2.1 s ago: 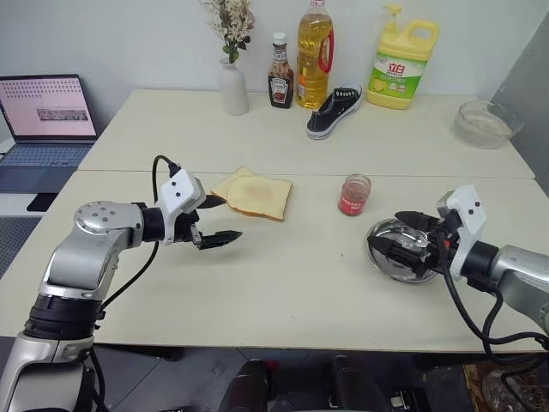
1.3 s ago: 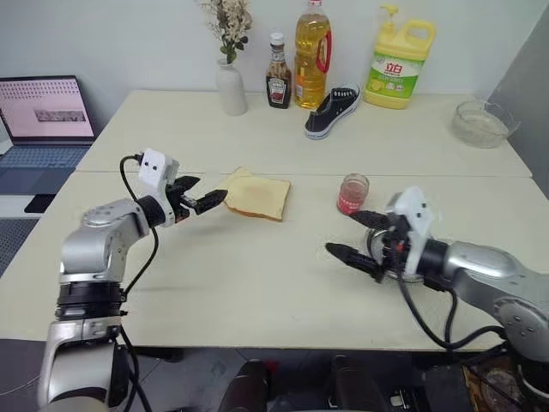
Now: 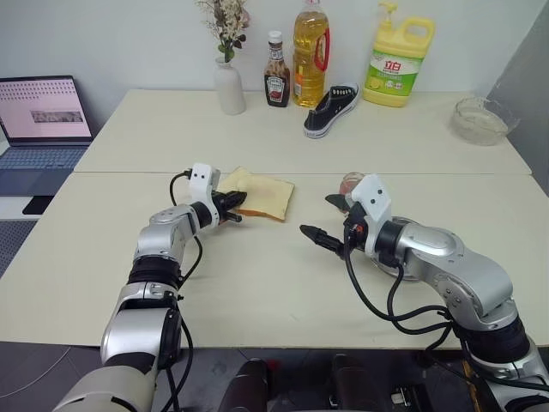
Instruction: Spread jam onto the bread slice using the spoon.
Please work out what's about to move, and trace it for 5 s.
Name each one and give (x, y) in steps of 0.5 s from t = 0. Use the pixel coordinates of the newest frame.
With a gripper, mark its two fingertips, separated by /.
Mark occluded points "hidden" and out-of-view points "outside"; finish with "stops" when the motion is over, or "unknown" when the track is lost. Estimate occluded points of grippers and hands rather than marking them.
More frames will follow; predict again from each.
bread slice: (262, 197) (269, 205) (296, 255) (292, 253) stops
left gripper: (243, 197)/(247, 195) (253, 192)/(256, 193) (280, 224)/(286, 233) (292, 226)/(293, 236) (296, 213)/(293, 236) (318, 204)/(319, 238) (344, 204)/(352, 245) (341, 208)/(351, 249) (337, 206)/(348, 247) stops
right gripper: (325, 198)/(299, 227) (353, 203)/(328, 232) (384, 231)/(359, 268) (382, 241)/(357, 275) (389, 245)/(364, 276) (425, 239)/(410, 260) (460, 232)/(461, 241) (433, 223)/(438, 237) (427, 219)/(435, 239) (429, 226)/(434, 238) (430, 225)/(434, 237)

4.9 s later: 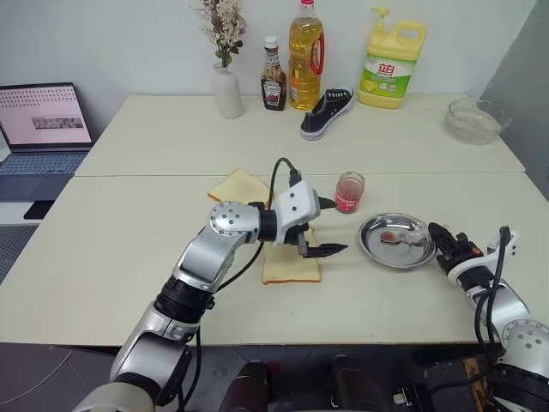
metal spoon: (410, 238) (408, 239) (407, 243) (408, 242) (413, 214) (405, 167) (374, 160) (359, 168) (356, 179) (357, 181) (360, 176)
left gripper: (338, 204)/(348, 246) (335, 204)/(346, 245) (335, 204)/(346, 245) (334, 204)/(345, 245) (322, 198)/(332, 238) (307, 183)/(319, 221) (308, 172)/(326, 209) (305, 169)/(323, 206) stops
right gripper: (430, 224)/(435, 237) (430, 229)/(432, 237) (430, 228)/(431, 241) (435, 226)/(437, 240) (444, 193)/(446, 204) (432, 137)/(436, 147) (384, 129)/(389, 139) (359, 142)/(365, 152) (352, 158)/(357, 165) (354, 161)/(359, 168) (366, 152)/(371, 160)

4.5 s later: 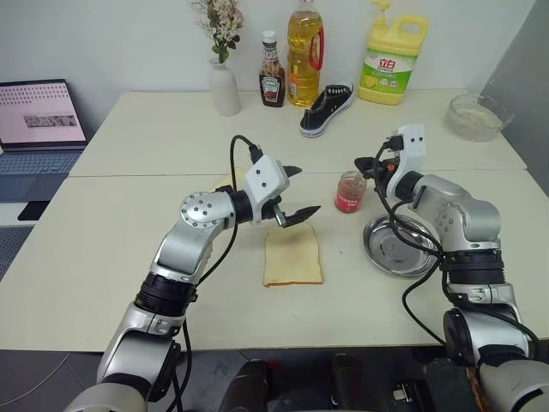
metal spoon: (357, 181) (360, 176) (364, 170) (370, 166) (369, 148) (335, 175) (302, 229) (294, 235) (292, 228) (287, 227) (289, 241)
left gripper: (303, 170)/(321, 206) (303, 170)/(321, 206) (303, 169)/(321, 206) (303, 168)/(321, 205) (299, 172)/(313, 212) (271, 206)/(284, 248) (237, 254)/(252, 297) (234, 260)/(250, 303) (239, 256)/(256, 299) (238, 258)/(254, 302) (237, 263)/(253, 307)
right gripper: (354, 161)/(359, 168) (366, 152)/(371, 160) (378, 143)/(382, 152) (392, 137)/(396, 147) (399, 123)/(400, 134) (356, 145)/(359, 156) (304, 196)/(309, 206) (289, 203)/(294, 212) (282, 200)/(287, 208) (277, 200)/(282, 208) (292, 208)/(297, 217)

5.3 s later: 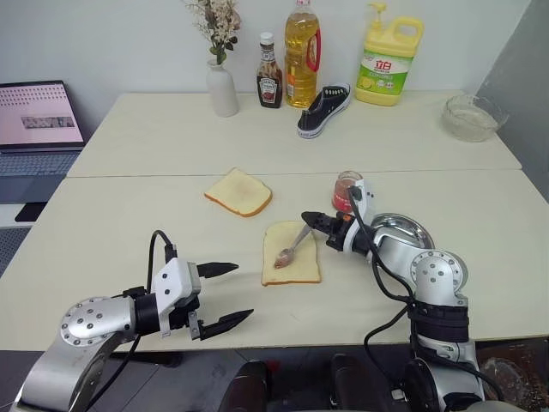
metal spoon: (292, 248) (314, 234) (294, 234) (301, 241) (308, 236) (301, 225) (305, 234) (320, 243) (380, 219) (404, 226) (407, 235)
left gripper: (239, 266)/(254, 310) (243, 265)/(257, 309) (244, 268)/(258, 311) (246, 267)/(261, 310) (248, 265)/(264, 308) (247, 266)/(263, 310) (247, 267)/(262, 310) (250, 261)/(265, 304) (286, 218)/(295, 262) (336, 219)/(340, 260) (344, 221)/(348, 261)
right gripper: (301, 214)/(305, 222) (326, 204)/(330, 212) (306, 202)/(311, 212) (314, 211)/(319, 220) (323, 208)/(328, 217) (317, 198)/(322, 207) (321, 210)/(325, 218) (336, 215)/(340, 223) (403, 190)/(408, 200) (430, 204)/(434, 215) (431, 216)/(435, 227)

